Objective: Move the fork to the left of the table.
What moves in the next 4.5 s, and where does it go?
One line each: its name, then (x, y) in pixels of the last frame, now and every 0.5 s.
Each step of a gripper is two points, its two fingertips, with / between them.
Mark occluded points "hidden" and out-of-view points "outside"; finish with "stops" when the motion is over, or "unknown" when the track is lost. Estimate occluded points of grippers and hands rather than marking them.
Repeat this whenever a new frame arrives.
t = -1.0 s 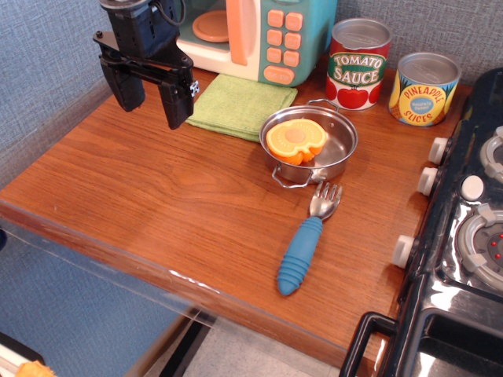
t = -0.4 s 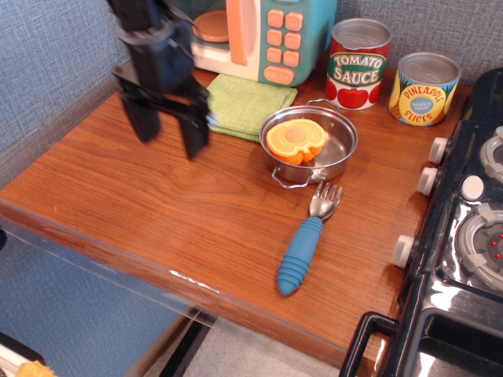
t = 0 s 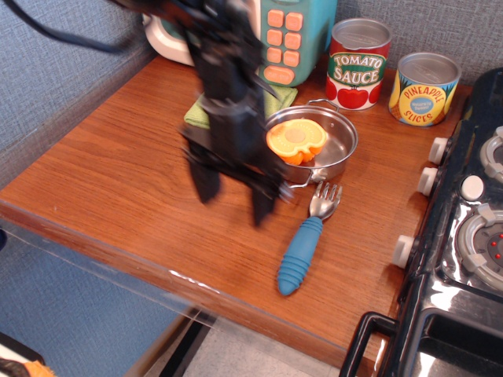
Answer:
fork with blue handle: (308, 238) (308, 238) (307, 234) (288, 200) (258, 150) (189, 93) (128, 108) (105, 136) (105, 146) (105, 146)
black robot gripper: (207, 200)/(260, 223) (251, 234)/(303, 261) (272, 245)/(310, 268) (259, 214)/(287, 230) (224, 164)/(252, 178) (160, 109)/(187, 120) (102, 120)/(125, 130) (78, 147)/(102, 157) (73, 156)/(110, 170) (74, 115)/(115, 132)

